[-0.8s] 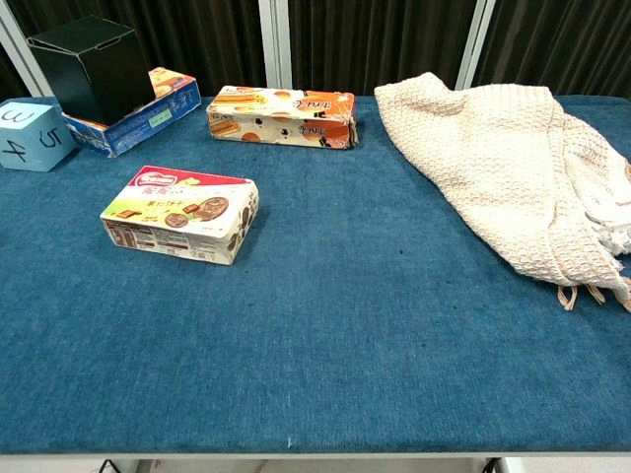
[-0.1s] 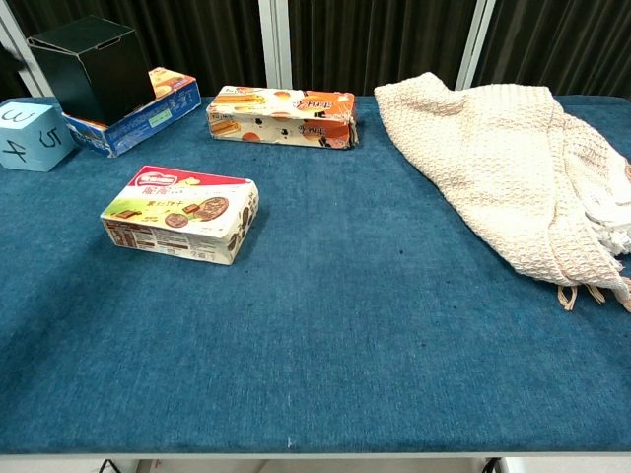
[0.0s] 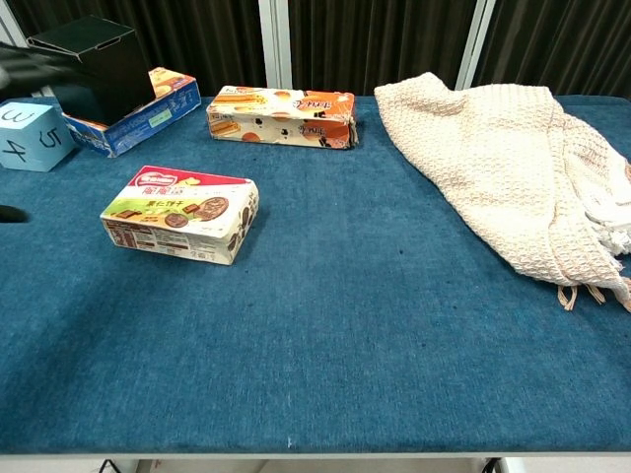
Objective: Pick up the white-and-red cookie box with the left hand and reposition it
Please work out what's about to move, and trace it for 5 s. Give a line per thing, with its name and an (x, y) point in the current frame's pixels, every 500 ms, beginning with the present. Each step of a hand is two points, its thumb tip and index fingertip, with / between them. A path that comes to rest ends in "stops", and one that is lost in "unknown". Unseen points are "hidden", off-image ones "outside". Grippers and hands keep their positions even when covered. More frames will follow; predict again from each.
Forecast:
white-and-red cookie box: (181, 214) (181, 214) (181, 214) (191, 200) (222, 169) (244, 160) (229, 166) (207, 166) stops
left robot hand: (28, 217)/(89, 73) (165, 250)/(230, 147) (197, 258)/(253, 177) (213, 237)/(245, 155) (244, 184)/(248, 106) (262, 164)/(246, 92) (239, 177)/(224, 99) (203, 192)/(199, 100) (169, 180)/(199, 77) (158, 163)/(200, 58) (178, 165)/(215, 75)

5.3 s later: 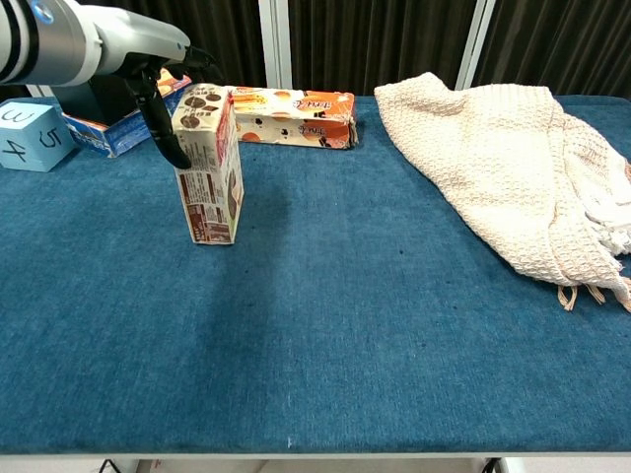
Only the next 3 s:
white-and-red cookie box: (208, 165) (212, 153) (253, 140) (260, 173) (247, 190) (242, 198) (242, 199)
left robot hand: (188, 166)/(223, 85) (196, 150)/(211, 75) (225, 139)/(232, 65) (225, 180)/(235, 105) (182, 193)/(199, 106) (112, 172)/(127, 68) outside

